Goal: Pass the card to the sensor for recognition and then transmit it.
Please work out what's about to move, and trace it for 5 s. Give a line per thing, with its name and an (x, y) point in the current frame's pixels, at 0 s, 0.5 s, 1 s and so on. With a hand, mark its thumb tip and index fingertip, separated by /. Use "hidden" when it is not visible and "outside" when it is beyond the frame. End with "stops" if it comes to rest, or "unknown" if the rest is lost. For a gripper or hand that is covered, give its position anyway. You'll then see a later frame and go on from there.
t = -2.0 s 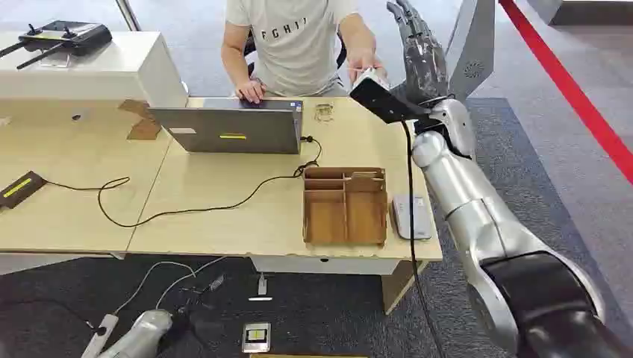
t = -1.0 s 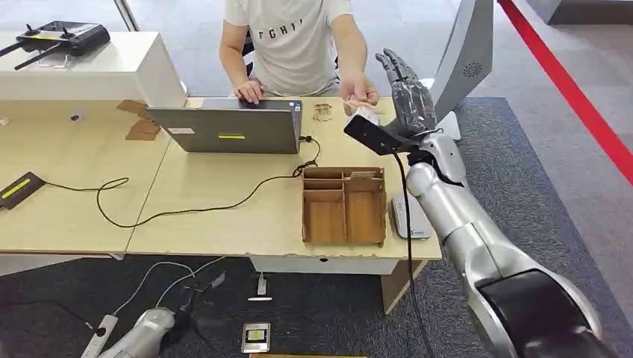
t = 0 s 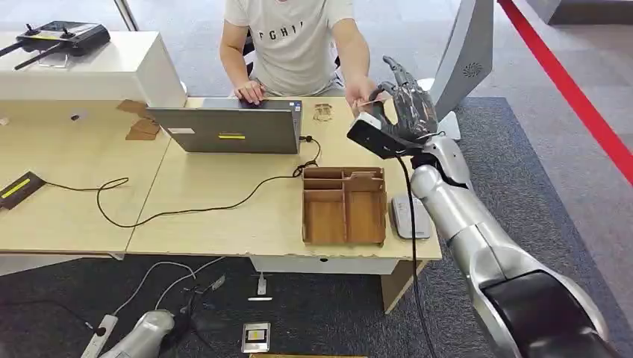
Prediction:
tan printed card: (370, 103) (385, 106) (399, 110) (418, 128) (437, 146) (436, 163) (430, 178) (427, 187) (425, 193) (427, 205) (420, 189)
right robot hand: (374, 107)/(371, 98) (386, 111)/(379, 104) (397, 116)/(388, 110) (416, 134)/(408, 129) (435, 153)/(427, 148) (434, 170)/(427, 164) (429, 184)/(422, 178) (426, 192)/(418, 187) (424, 199)/(417, 192) (426, 210)/(420, 202) (419, 195)/(411, 187)
left robot hand: (186, 291)/(223, 278) (185, 291)/(220, 278) (184, 292)/(219, 278) (175, 295)/(208, 282) (166, 298)/(198, 287) (160, 299)/(194, 285) (159, 299)/(193, 283) (157, 299)/(189, 284) (153, 301)/(186, 286) (149, 306)/(184, 290) (157, 302)/(192, 286)
human hand on the right: (367, 100)/(356, 111) (364, 92)/(359, 104) (361, 86)/(362, 100) (357, 95)/(361, 106) (354, 104)/(359, 112) stops

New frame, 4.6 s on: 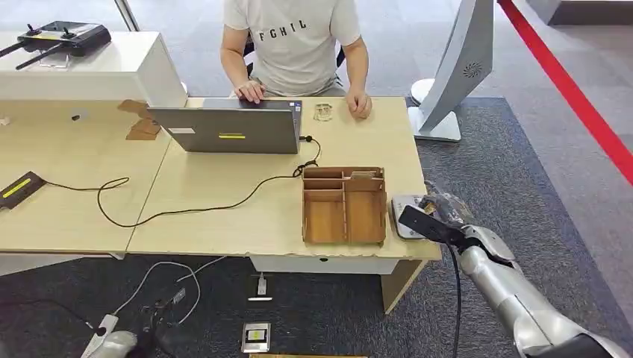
tan printed card: (428, 208) (417, 184) (406, 161) (391, 140) (365, 127) (354, 114) (342, 102) (329, 95) (319, 105) (321, 112) (321, 112)
right robot hand: (427, 213)/(420, 205) (417, 190)/(409, 182) (407, 168)/(397, 160) (393, 148)/(382, 140) (368, 135)/(357, 128) (362, 123)/(355, 109) (360, 123)/(356, 83) (358, 123)/(357, 62) outside outside (426, 56)/(446, 14)
left robot hand: (148, 308)/(184, 291) (160, 301)/(194, 285) (171, 294)/(204, 279) (184, 288)/(216, 275) (201, 287)/(237, 275) (211, 288)/(246, 276) (215, 288)/(252, 277) (218, 289)/(256, 278) (216, 291)/(253, 280) (212, 294)/(247, 282) (189, 303)/(224, 290)
human hand on the right: (352, 107)/(359, 115) (352, 107)/(359, 115) (352, 107)/(358, 115) (349, 104)/(354, 113) (339, 95)/(343, 109) (347, 109)/(353, 114) (340, 98)/(347, 103) (331, 91)/(339, 97) (312, 99)/(326, 108) (313, 108)/(320, 119) (314, 109)/(322, 119)

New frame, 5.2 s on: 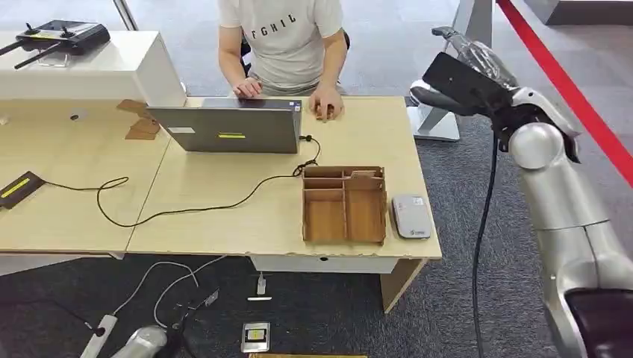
right robot hand: (412, 90)/(434, 32) (405, 133)/(394, 76) (373, 181)/(352, 123) (348, 214)/(319, 157) (334, 218)/(303, 167) (331, 206)/(307, 161) (335, 198)/(316, 156) (339, 193)/(322, 152) (337, 191)/(320, 151) (336, 185)/(320, 146) (339, 185)/(324, 151)
left robot hand: (182, 306)/(217, 293) (178, 305)/(213, 292) (180, 300)/(213, 287) (182, 297)/(215, 284) (184, 294)/(218, 281) (188, 293)/(222, 281) (188, 293)/(222, 280) (186, 293)/(219, 280) (179, 298)/(213, 283) (168, 304)/(204, 290) (160, 309)/(196, 295)
human hand on the left: (262, 89)/(254, 97) (263, 24)/(259, 7) (257, 12)/(252, 3) (255, 23)/(249, 16) (257, 68)/(248, 60) (251, 87)/(244, 89) stops

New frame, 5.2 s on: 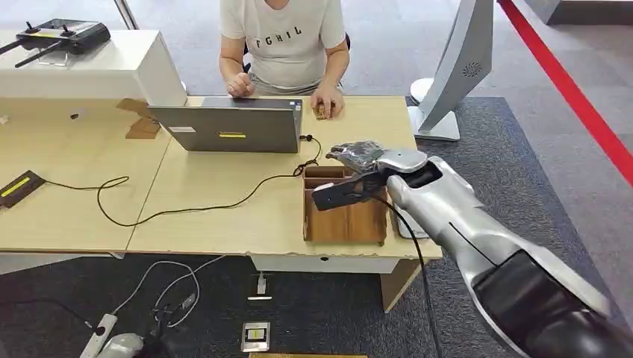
right robot hand: (341, 187)/(326, 156) (340, 182)/(326, 151) (339, 177)/(326, 145) (345, 175)/(333, 143) (352, 173)/(343, 141) (352, 173)/(343, 143) (352, 176)/(342, 148) (354, 179)/(342, 152) (356, 180)/(344, 153) (358, 180)/(345, 154) (360, 179)/(355, 166)
left robot hand: (158, 311)/(194, 296) (153, 311)/(188, 295) (147, 311)/(183, 295) (145, 312)/(181, 296) (142, 314)/(179, 297) (140, 314)/(176, 297) (139, 312)/(175, 296) (139, 308)/(176, 293) (140, 303)/(177, 289) stops
human hand on the left: (253, 89)/(245, 93) (253, 89)/(245, 93) (252, 89)/(244, 93) (253, 89)/(245, 93) (254, 89)/(246, 93) (259, 92)/(255, 102) stops

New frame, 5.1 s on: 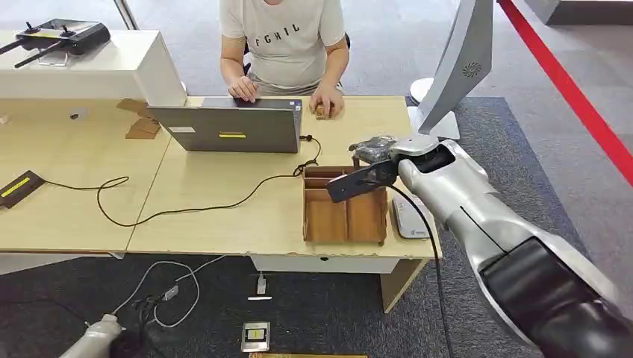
light brown card: hidden hidden (363, 172) (366, 154) (375, 137) (380, 122) (380, 121) (378, 119) (355, 112) (325, 104) (323, 109)
wooden desk organizer: (344, 206) (357, 220) stops
right robot hand: (360, 179)/(357, 169) (363, 178)/(358, 171) (363, 177)/(357, 171) (367, 157)/(358, 152) (377, 139)/(369, 134) (383, 124)/(375, 116) (383, 124)/(375, 116) (383, 126)/(373, 115) (410, 130)/(401, 107) (445, 136)/(439, 96) outside
left robot hand: (140, 302)/(178, 288) (140, 302)/(178, 288) (141, 304)/(179, 291) (149, 301)/(186, 288) (161, 298)/(198, 284) (171, 295)/(207, 282) (178, 293)/(214, 281) (181, 293)/(217, 281) (182, 294)/(218, 281) (179, 297)/(214, 284) (169, 308)/(203, 295)
human hand on the right: (313, 109)/(326, 117) (313, 109)/(326, 117) (313, 109)/(326, 117) (313, 109)/(326, 117) (313, 107)/(327, 116) (318, 100)/(332, 112) (340, 90)/(355, 105) (364, 105)/(373, 114) (350, 107)/(359, 112) (323, 107)/(333, 111) (334, 135)/(346, 140)

